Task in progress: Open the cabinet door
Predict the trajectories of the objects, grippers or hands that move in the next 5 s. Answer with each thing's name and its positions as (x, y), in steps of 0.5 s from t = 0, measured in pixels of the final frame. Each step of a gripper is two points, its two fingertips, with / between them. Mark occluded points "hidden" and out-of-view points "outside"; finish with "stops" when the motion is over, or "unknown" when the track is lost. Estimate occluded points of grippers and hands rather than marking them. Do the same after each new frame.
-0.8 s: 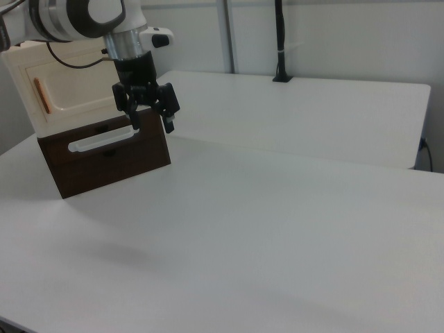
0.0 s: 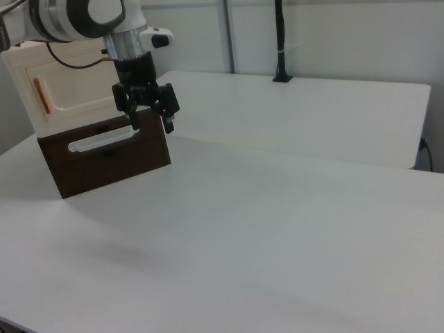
gripper: (170, 131)/(140, 128) (165, 129)/(135, 126) (118, 109)/(86, 109) (82, 96)/(46, 99) (64, 94)/(29, 101) (54, 93)/(24, 101) (46, 96)/(25, 101) (52, 91)/(32, 95) (51, 88)/(36, 92) (43, 90)/(37, 91) (45, 94)/(39, 95)

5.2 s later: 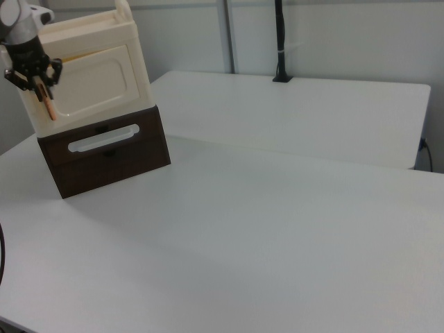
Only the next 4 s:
cream cabinet door with orange handle: (88, 85) (93, 88) (97, 90) (98, 91) (106, 91) (119, 90) (136, 88) (149, 86) (155, 84)
gripper: (53, 98)/(43, 100) (90, 88)/(59, 91) (76, 61)/(43, 65) (41, 61)/(6, 67) (54, 83)/(21, 87) (100, 92)/(69, 96) (124, 98)/(89, 102) (142, 114)/(107, 116) (163, 126)/(130, 126)

